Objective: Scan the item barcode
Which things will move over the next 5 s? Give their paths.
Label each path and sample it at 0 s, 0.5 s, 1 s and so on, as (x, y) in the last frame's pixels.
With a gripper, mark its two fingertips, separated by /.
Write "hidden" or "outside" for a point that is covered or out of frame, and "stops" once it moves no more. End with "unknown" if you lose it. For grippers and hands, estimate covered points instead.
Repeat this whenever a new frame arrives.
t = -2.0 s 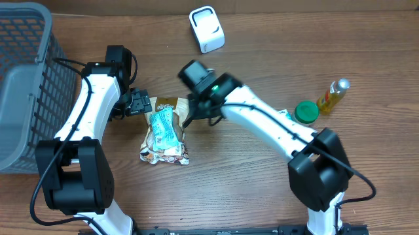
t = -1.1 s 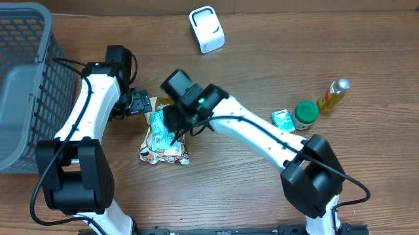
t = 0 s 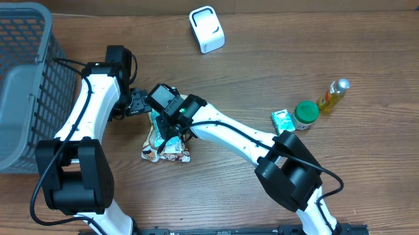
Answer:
teal wipes packet: (166, 130) (169, 126) (172, 123) (195, 111) (205, 113) (202, 126) (212, 123) (219, 119) stops
beige and brown snack pouch: (166, 128) (170, 127) (173, 127) (175, 126) (173, 128) (165, 132) (162, 133) stops
robot's left gripper: (112, 118)/(143, 111) (112, 118)/(143, 111) (112, 118)/(143, 111) (112, 118)/(143, 111) (112, 118)/(143, 111) (112, 118)/(143, 111) (112, 118)/(143, 111) (108, 117)/(140, 111) (106, 109)/(138, 104) (156, 94)/(169, 90) (208, 105)/(208, 105)
robot's right gripper: (173, 127)/(173, 127) (175, 125)/(175, 125) (178, 125)/(178, 125) (191, 113)/(191, 113) (220, 110)/(220, 110) (203, 130)/(203, 130) (223, 126)/(223, 126) (228, 123)/(229, 123) (222, 124)/(229, 126) (221, 110)/(241, 116) (236, 106)/(236, 106)

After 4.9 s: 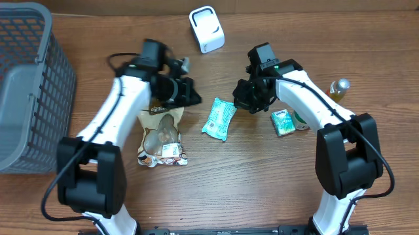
robot's left gripper: (200, 100)/(200, 100) (214, 112)/(214, 112) (215, 116)/(215, 116) (215, 128)/(215, 127) (214, 128)/(214, 128) (194, 132)/(195, 132) (203, 109)/(203, 109) (217, 108)/(217, 108) (218, 107)/(218, 107) (217, 107)/(217, 107) (213, 105)/(214, 105)
robot's right gripper: (237, 106)/(237, 106) (230, 109)/(230, 109) (227, 109)/(227, 109) (230, 114)/(230, 114) (233, 117)/(233, 117) (234, 117)/(234, 117) (234, 114)/(234, 114) (225, 122)/(225, 122) (220, 125)/(220, 125) (221, 130)/(221, 130) (221, 131)/(221, 131)

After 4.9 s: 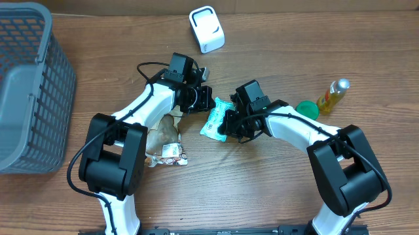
robot's left gripper: (214, 105)/(214, 105) (222, 102)/(222, 102) (221, 108)/(222, 108) (207, 96)/(207, 96) (203, 100)/(203, 100) (201, 109)/(201, 109) (207, 118)/(208, 118) (207, 121)/(207, 121) (203, 127)/(203, 127) (201, 118)/(202, 118) (207, 117)/(211, 116)
robot's right gripper: (221, 131)/(221, 131) (221, 131)/(221, 131) (221, 131)/(221, 131) (222, 131)/(222, 131) (215, 125)/(219, 126) (220, 103)/(224, 104) (223, 105)/(227, 106) (223, 106)/(227, 107) (223, 106)/(227, 107) (221, 106)/(226, 107) (219, 94)/(232, 95)

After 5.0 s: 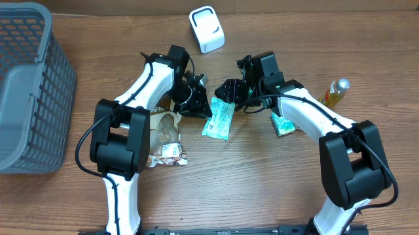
robot's left gripper: (207, 117)/(211, 116) (206, 117)/(208, 117) (209, 117)/(210, 116) (209, 116)/(210, 116) (197, 108)/(197, 108) (192, 103)/(192, 103) (198, 102)/(198, 102) (198, 101)/(199, 101) (202, 103)/(202, 103) stops
robot's right gripper: (219, 94)/(232, 95) (223, 101)/(235, 103) (230, 112)/(236, 114) (228, 110)/(247, 115) (228, 103)/(251, 106) (228, 107)/(251, 109) (228, 109)/(249, 113) (228, 108)/(249, 113) (229, 112)/(249, 117) (224, 111)/(245, 117) (222, 111)/(237, 118)

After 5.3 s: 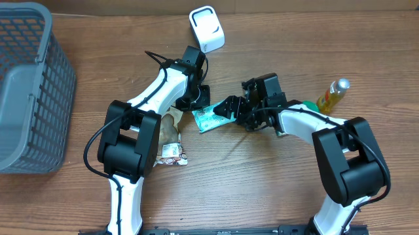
teal wipes packet: (213, 116) (211, 115) (210, 114) (208, 115) (207, 115) (206, 115) (213, 115) (213, 115) (213, 115) (214, 109) (229, 35)
robot's left gripper: (201, 108)/(201, 108) (201, 108)/(202, 107) (201, 108)/(202, 107) (201, 108)/(202, 107) (201, 108)/(202, 108) (200, 107)/(200, 107) (166, 70)/(168, 69) (118, 75)/(128, 72) (106, 82)/(136, 72) stops
robot's right gripper: (217, 112)/(231, 118) (218, 109)/(228, 113) (219, 108)/(225, 111) (218, 108)/(224, 111) (216, 109)/(221, 112) (218, 110)/(220, 111) (227, 111)/(227, 111) (227, 111)/(227, 111) (227, 111)/(227, 111) (228, 106)/(228, 106) (245, 24)/(245, 24)

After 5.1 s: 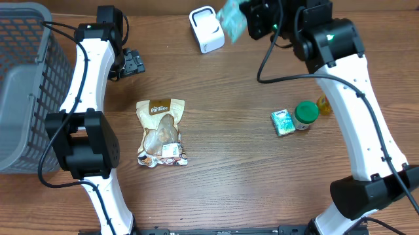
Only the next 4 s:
teal wipes packet: (232, 18) hidden (195, 9) (200, 14) (201, 14) hidden (243, 88) (259, 91) (269, 95)
robot's right gripper: (244, 8)/(244, 8) outside (205, 15)/(205, 15) (207, 21)/(207, 21) (207, 23)/(207, 23) (210, 23)/(210, 23) (233, 53)/(233, 53) (266, 85)/(266, 85) (272, 80)/(298, 80)

